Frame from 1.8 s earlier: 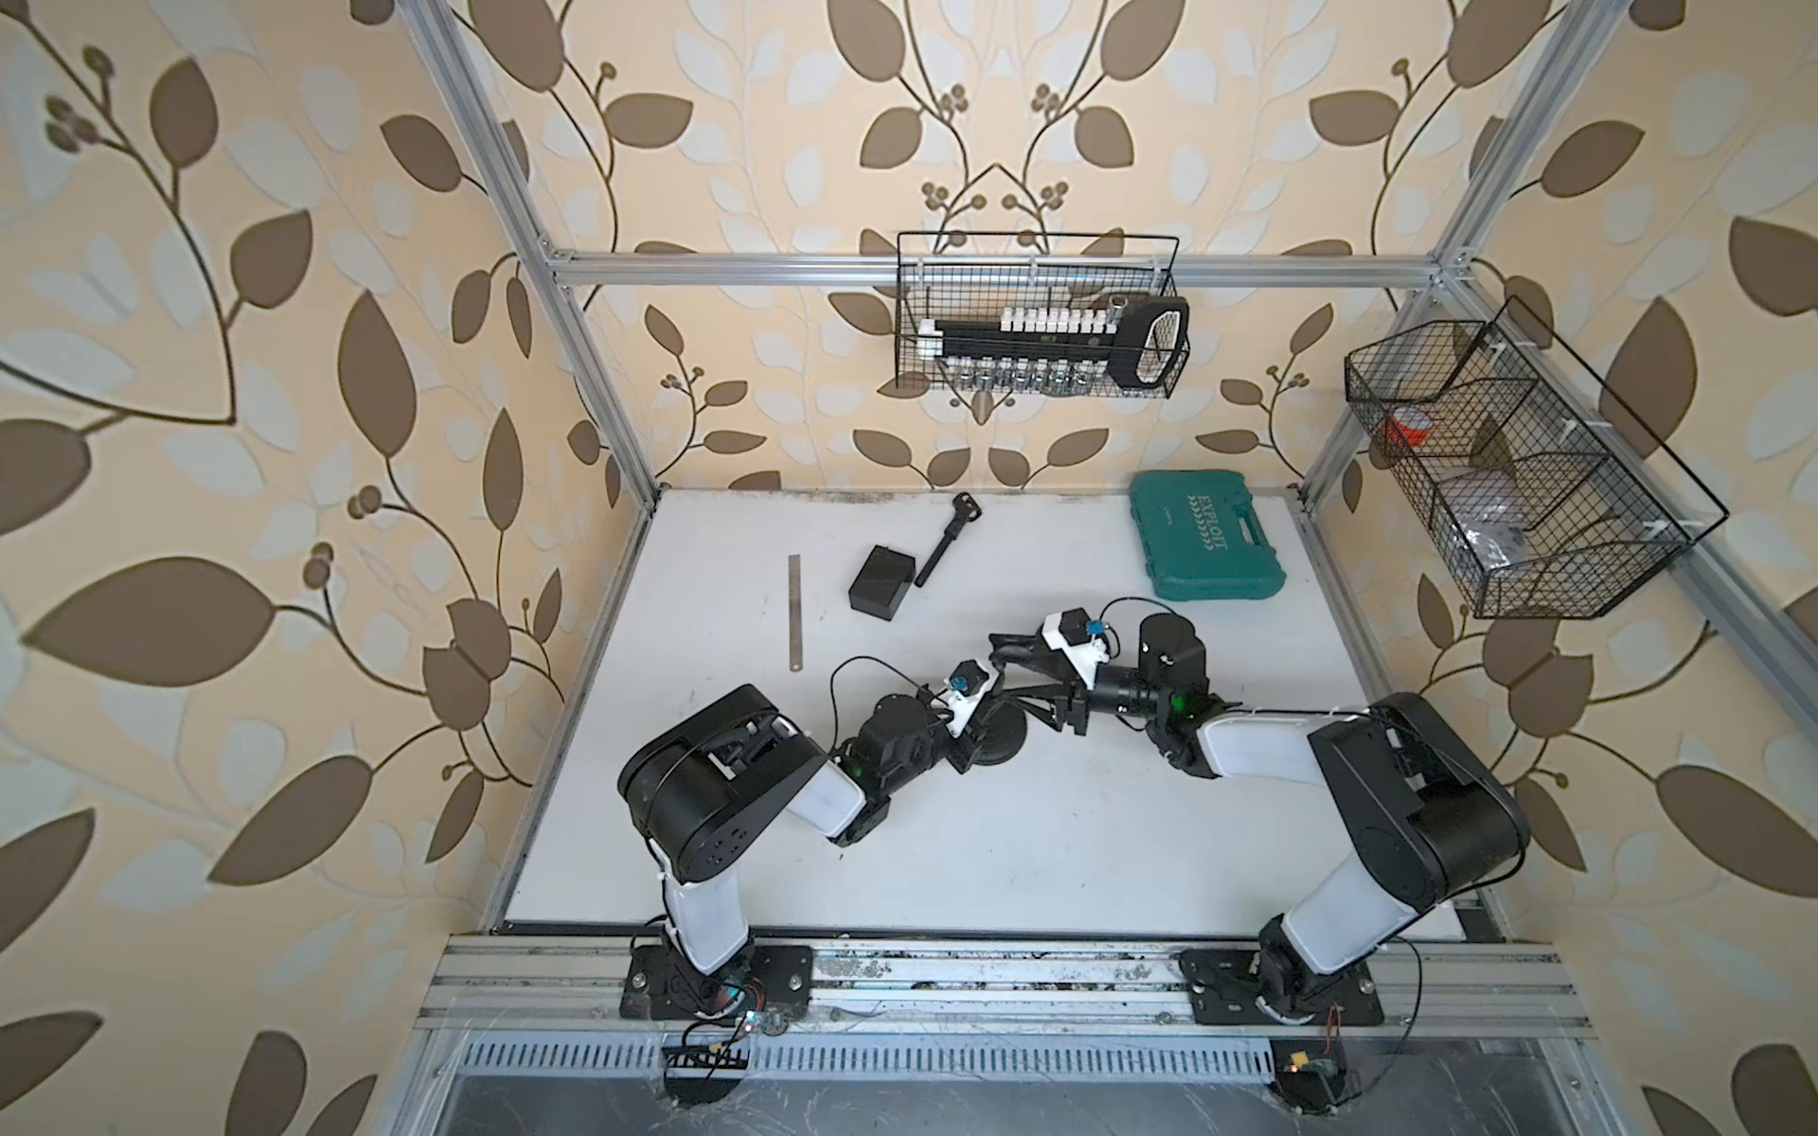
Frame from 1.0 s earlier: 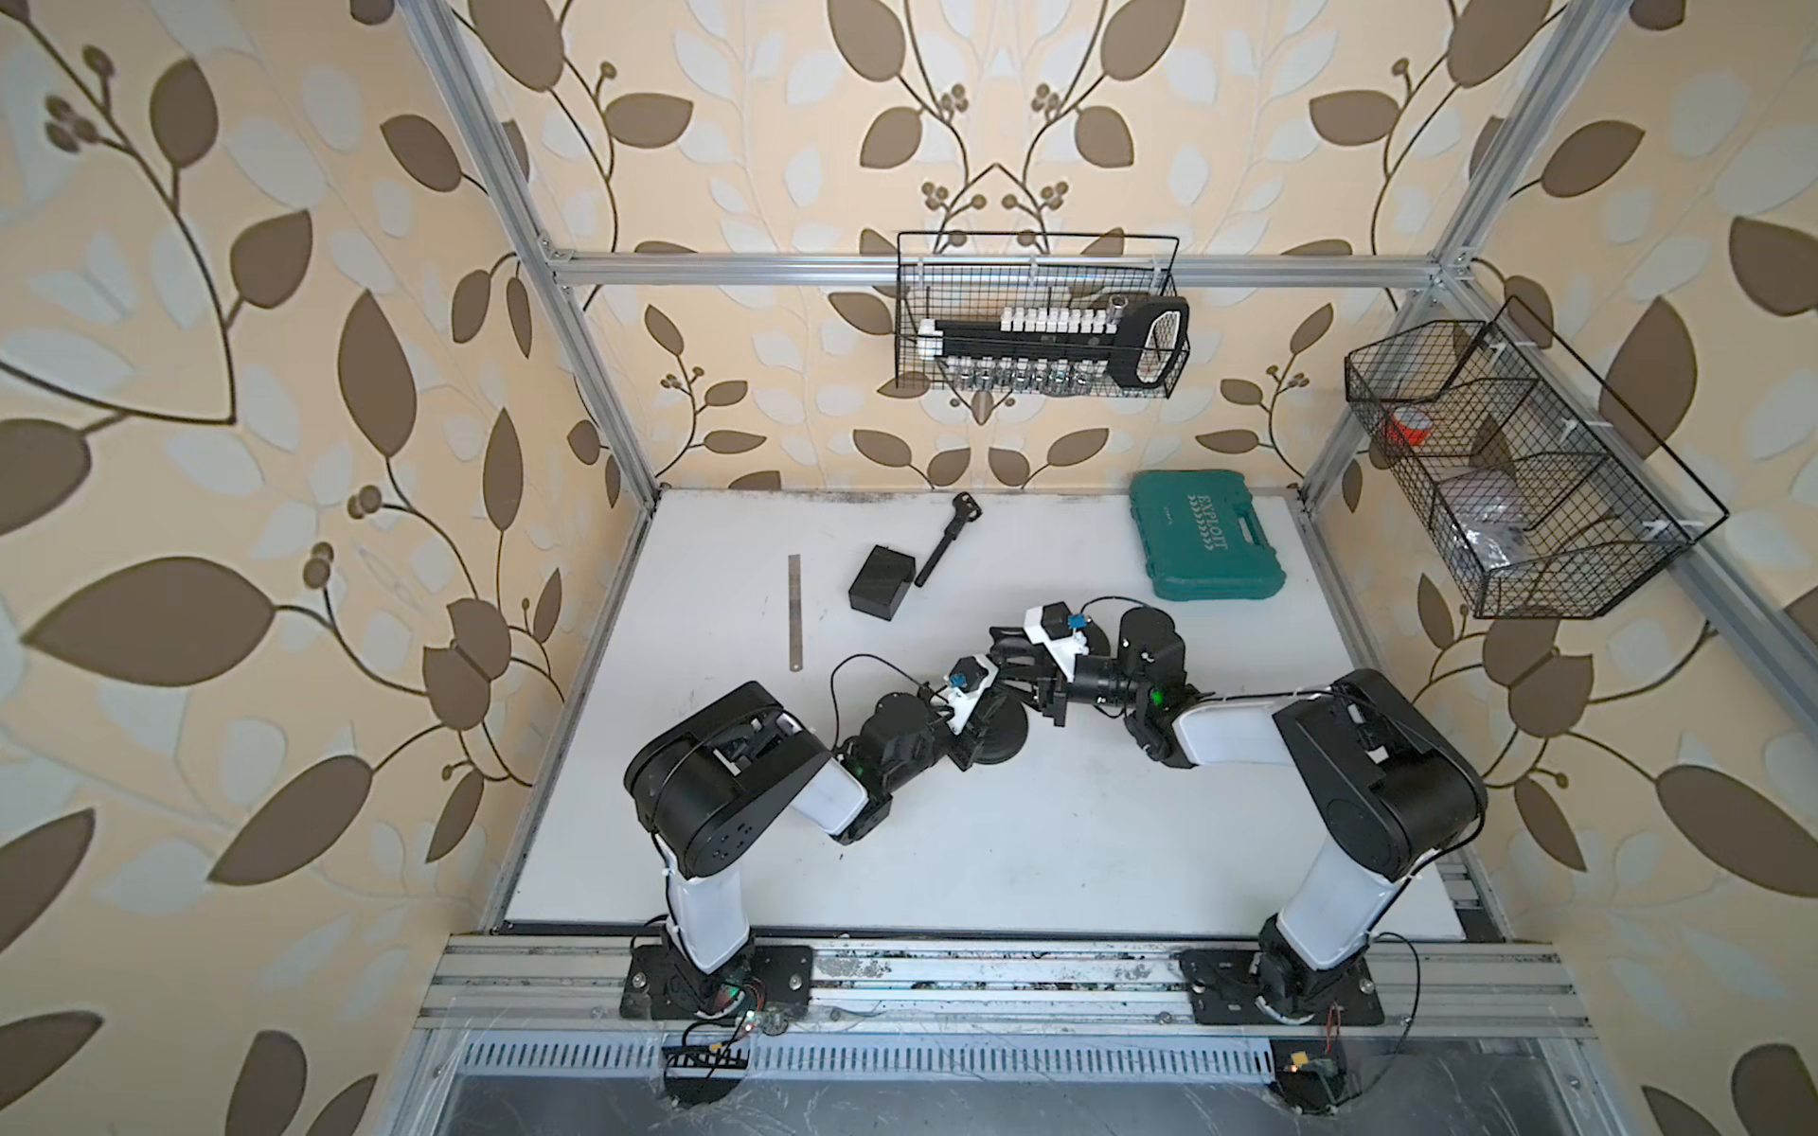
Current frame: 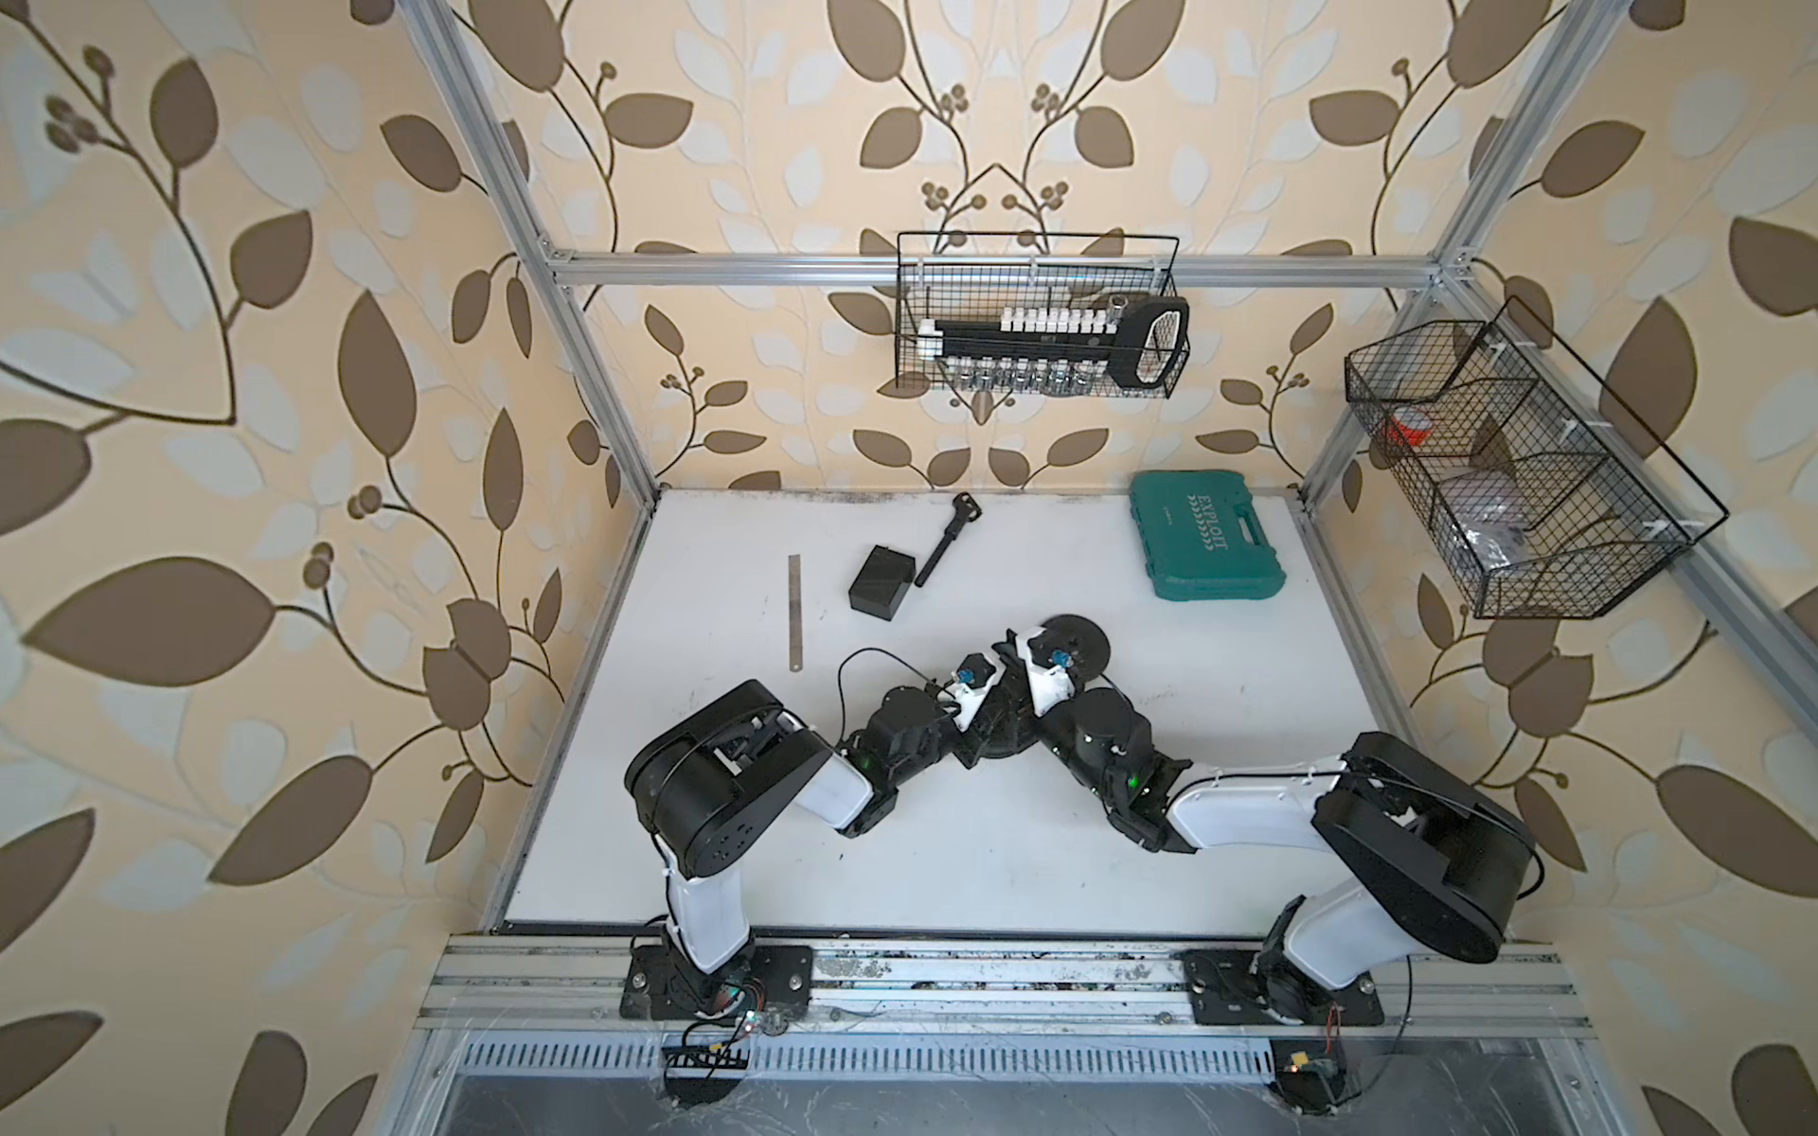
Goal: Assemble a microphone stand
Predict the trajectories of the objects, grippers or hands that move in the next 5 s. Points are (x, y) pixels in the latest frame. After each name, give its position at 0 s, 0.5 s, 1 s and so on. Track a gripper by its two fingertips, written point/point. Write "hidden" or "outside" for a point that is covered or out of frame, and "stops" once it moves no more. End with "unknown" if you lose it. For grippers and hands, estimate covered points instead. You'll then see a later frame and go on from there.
robot's right gripper: (990, 672)/(1003, 664) (990, 675)/(1013, 657) (1008, 706)/(1023, 676) (992, 691)/(1001, 663) (987, 683)/(993, 663) (985, 678)/(990, 665) (976, 674)/(988, 665) (981, 675)/(994, 667) (1012, 697)/(1026, 670) (989, 686)/(995, 659) (988, 680)/(991, 667)

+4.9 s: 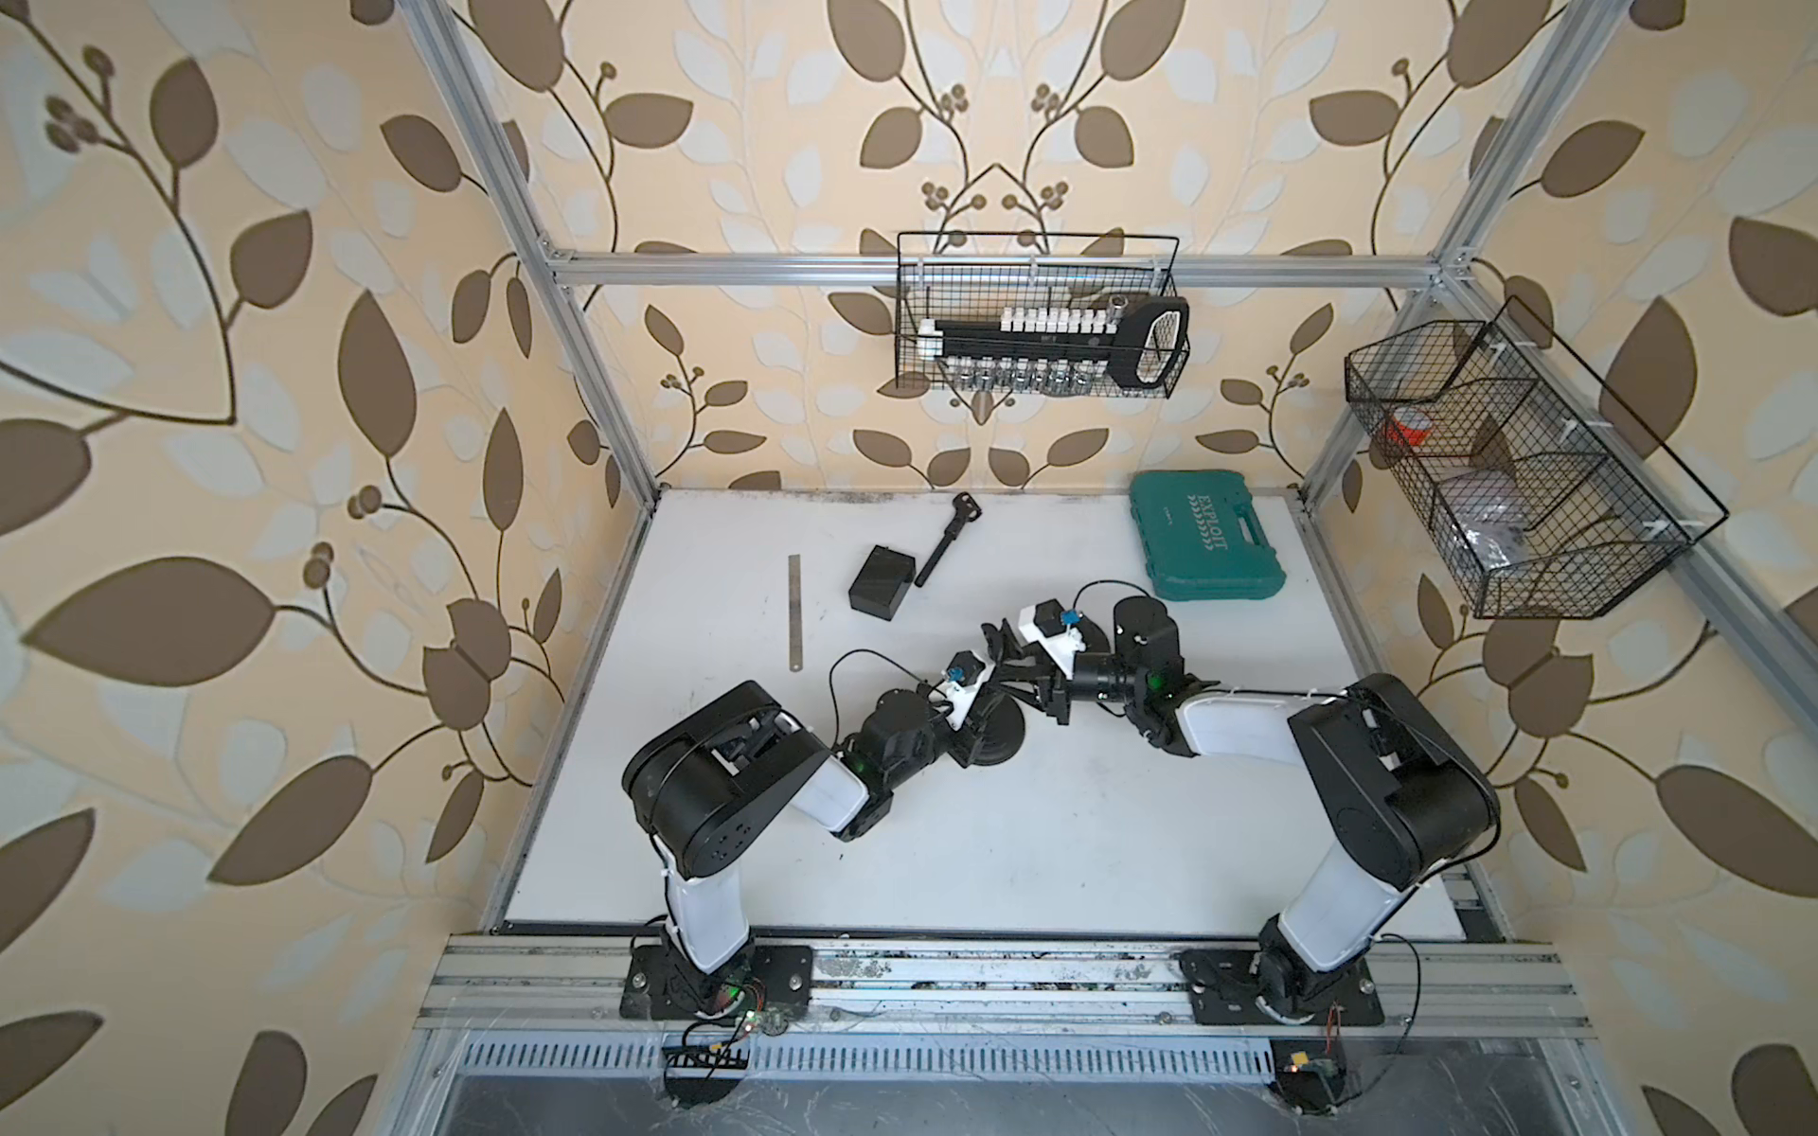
black round stand base: (988, 730) (988, 729) (986, 728) (983, 727) (983, 727) (986, 727) (983, 727) (984, 720) (1007, 697) (1017, 683) (1013, 683)
black pole with microphone clip: (994, 667) (993, 668) (991, 669) (989, 670) (988, 670) (988, 670) (989, 661) (993, 651) (1024, 623) (1038, 602) (1037, 598)
robot's left gripper: (993, 690)/(1001, 697) (984, 698)/(1000, 714) (984, 695)/(992, 702) (986, 695)/(994, 703) (987, 695)/(994, 702) (987, 695)/(995, 702) (982, 693)/(999, 708) (958, 677)/(988, 698) (876, 675)/(925, 677) (899, 713)/(943, 694) (934, 715)/(961, 690)
robot's right gripper: (987, 680)/(989, 667) (982, 683)/(989, 671) (977, 682)/(989, 672) (990, 701)/(1015, 673) (995, 688)/(1010, 659) (984, 686)/(994, 666) (980, 678)/(986, 665) (986, 666)/(993, 654) (1017, 639)/(1026, 628) (1030, 615)/(1040, 605) (1029, 614)/(1039, 605)

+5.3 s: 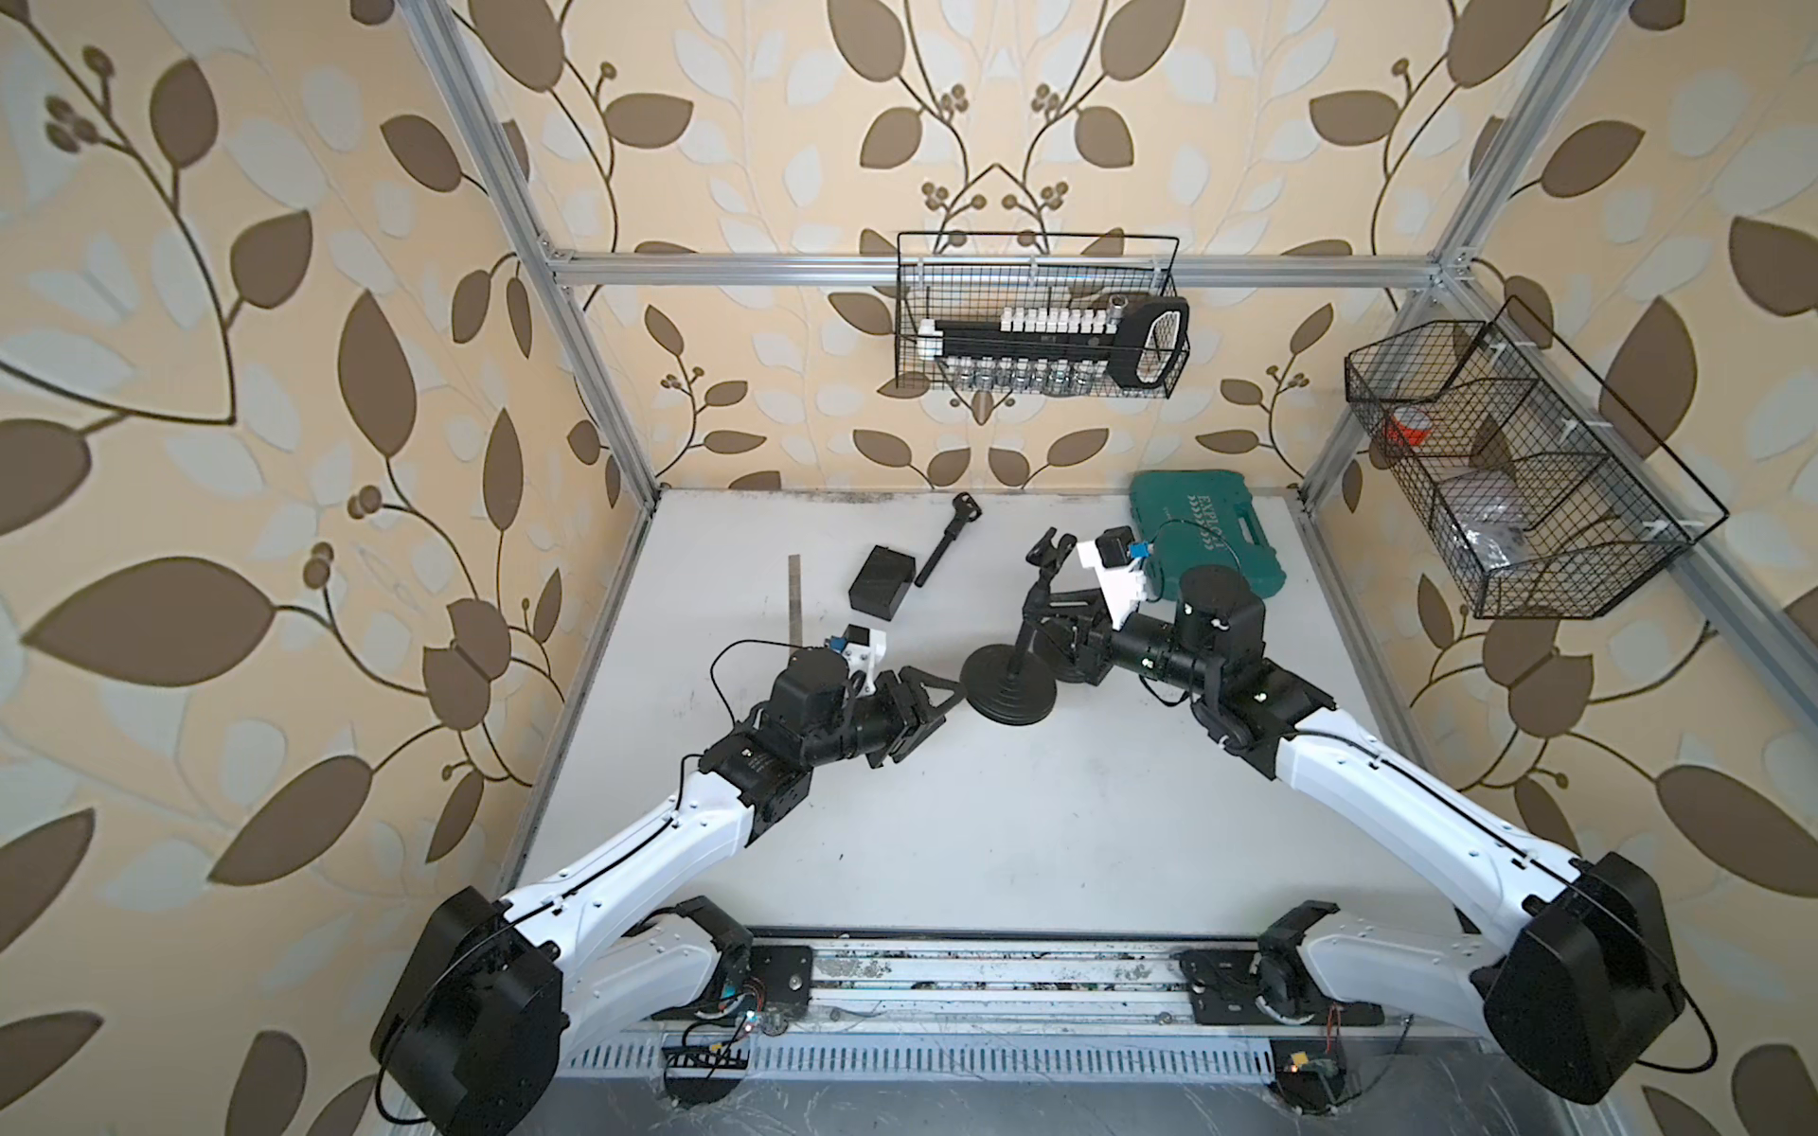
black round stand base: (1008, 684) (994, 682) (984, 682) (976, 683) (968, 684) (960, 686) (960, 691) (952, 691) stops
black pole with microphone clip: (1034, 596) (1026, 594) (1015, 594) (1006, 595) (997, 598) (988, 605) (986, 617) (975, 617) (958, 609) stops
robot's left gripper: (943, 715)/(963, 691) (953, 701)/(967, 678) (958, 697)/(968, 676) (958, 698)/(966, 680) (955, 694)/(959, 684) (950, 695)/(954, 685) (947, 698)/(950, 688) (938, 698)/(942, 688) stops
robot's right gripper: (1026, 612)/(1035, 602) (1015, 608)/(1024, 599) (1003, 610)/(1012, 601) (995, 609)/(1004, 599) (988, 612)/(996, 603) (974, 618)/(984, 607) (970, 629)/(984, 620) (966, 639)/(1001, 618) (987, 646)/(1009, 616) (967, 678)/(977, 650) (959, 667)/(966, 641)

